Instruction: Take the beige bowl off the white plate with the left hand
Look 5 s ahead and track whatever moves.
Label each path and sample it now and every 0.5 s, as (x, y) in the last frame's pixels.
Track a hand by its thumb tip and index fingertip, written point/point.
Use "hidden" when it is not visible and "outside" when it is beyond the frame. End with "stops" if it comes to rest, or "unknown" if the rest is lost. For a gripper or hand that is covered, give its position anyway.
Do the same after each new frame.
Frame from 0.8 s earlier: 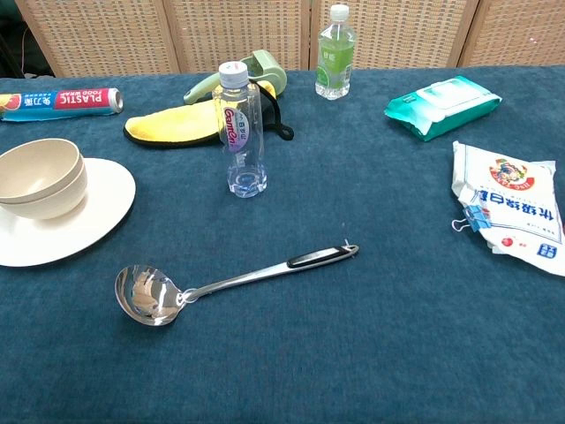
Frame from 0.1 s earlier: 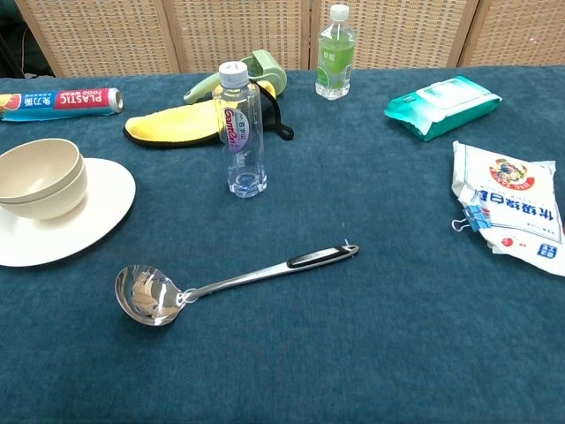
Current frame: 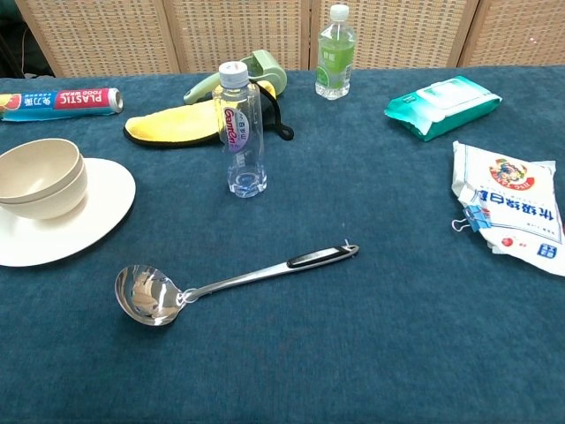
beige bowl: (37, 175) (37, 175) (37, 175) (37, 175) (37, 174) (40, 171) (37, 159) (43, 138) (87, 135) (189, 179) (189, 182)
clear bottle with purple label: (242, 132) (242, 132) (242, 132) (242, 132) (242, 132) (242, 132) (242, 132) (242, 132) (242, 132) (251, 125) (246, 128)
left robot hand: outside outside (14, 199)/(20, 179) (15, 204)/(18, 188) (15, 200)/(16, 191) (14, 193)/(15, 187) (6, 174)/(8, 168) (6, 149)/(9, 143) (47, 148)/(50, 140) (160, 193)/(163, 187) (162, 230)/(188, 148)

